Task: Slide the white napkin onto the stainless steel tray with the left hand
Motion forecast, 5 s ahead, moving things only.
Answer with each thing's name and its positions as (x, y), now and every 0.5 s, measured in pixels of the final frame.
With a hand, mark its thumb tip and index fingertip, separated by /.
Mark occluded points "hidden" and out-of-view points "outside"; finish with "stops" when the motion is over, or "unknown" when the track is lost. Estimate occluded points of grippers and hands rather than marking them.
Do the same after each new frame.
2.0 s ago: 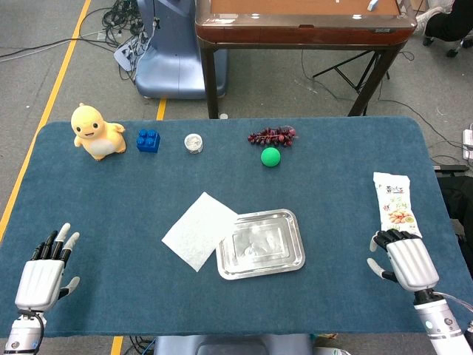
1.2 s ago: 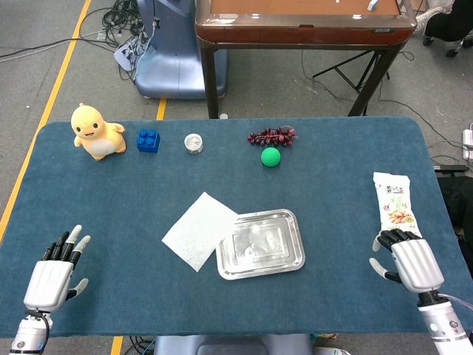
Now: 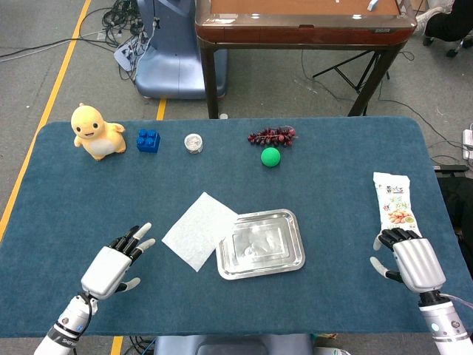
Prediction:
left hand: (139, 280)/(154, 240) (156, 280)/(172, 251) (166, 278)/(181, 252) (175, 276)/(189, 251) (180, 265)/(191, 248) (180, 262)/(191, 246) stops
right hand: (372, 258)/(375, 248) (375, 260)/(379, 250) (378, 259)/(382, 248) stops

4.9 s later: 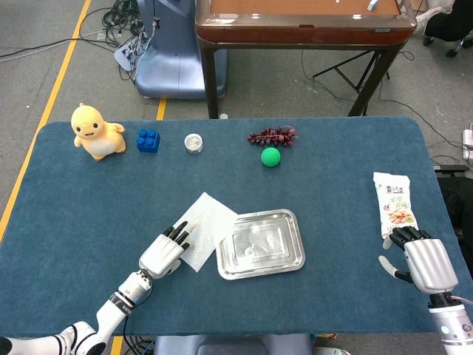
left hand: (180, 261)/(194, 245) (182, 260)/(194, 246) (179, 261)/(192, 245) (176, 263)/(190, 244) (178, 262)/(192, 243) (180, 261)/(194, 242) (182, 260)/(194, 240) (183, 258)/(194, 240) (184, 255)/(194, 241) (184, 253)/(192, 242) (182, 251)/(188, 243)

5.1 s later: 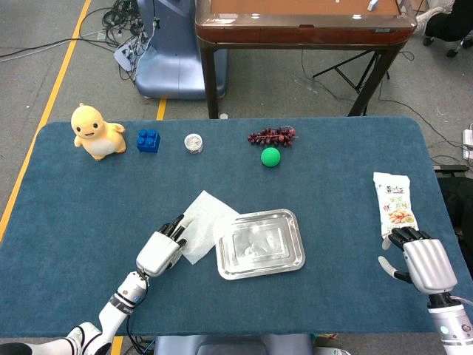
white napkin: (200, 226) (197, 226) (209, 239) (213, 243) (222, 246) (229, 245) (231, 251) (233, 254) (238, 252) (244, 251) (250, 250)
left hand: (181, 251)/(187, 243) (171, 246)/(176, 237) (180, 252)/(186, 245) (183, 257)/(188, 250) (192, 259)/(197, 252) (198, 257)/(204, 250) (200, 262)/(206, 255) (202, 264)/(208, 257) (207, 262)/(213, 256) (212, 262)/(219, 255) (219, 261)/(226, 254)
right hand: (380, 257)/(384, 247) (379, 258)/(384, 248) (379, 258)/(384, 248) (381, 258)/(387, 248) (388, 257)/(393, 248) (394, 257)/(400, 248) (395, 258)/(401, 248) (395, 258)/(401, 248) (398, 257)/(405, 248) (406, 256)/(413, 246) (415, 254)/(423, 244)

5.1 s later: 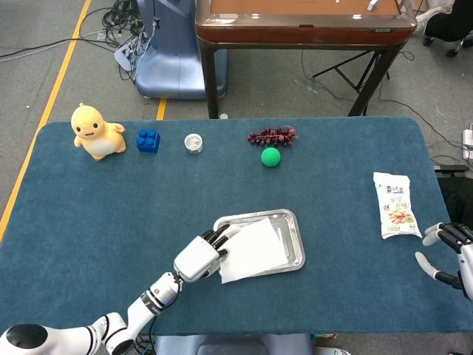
white napkin: (251, 250) (256, 248) (261, 246) (266, 246) (266, 247) (268, 246) (263, 245) stops
left hand: (220, 260)/(228, 254) (224, 260)/(232, 251) (228, 260)/(237, 250) (231, 259)/(242, 247) (230, 258)/(251, 230) (233, 258)/(255, 228) (227, 254)/(252, 222) (224, 252)/(250, 223) (224, 254)/(251, 226) (212, 253)/(235, 221) (170, 246)/(184, 208)
right hand: (417, 254)/(425, 244) (423, 251)/(432, 242) (432, 250)/(440, 240) (438, 249)/(446, 239) (436, 248)/(446, 239) (442, 246)/(451, 237) (441, 246)/(449, 238) (439, 247)/(446, 239) (437, 247)/(445, 239) (435, 247)/(442, 239) (422, 249)/(429, 241)

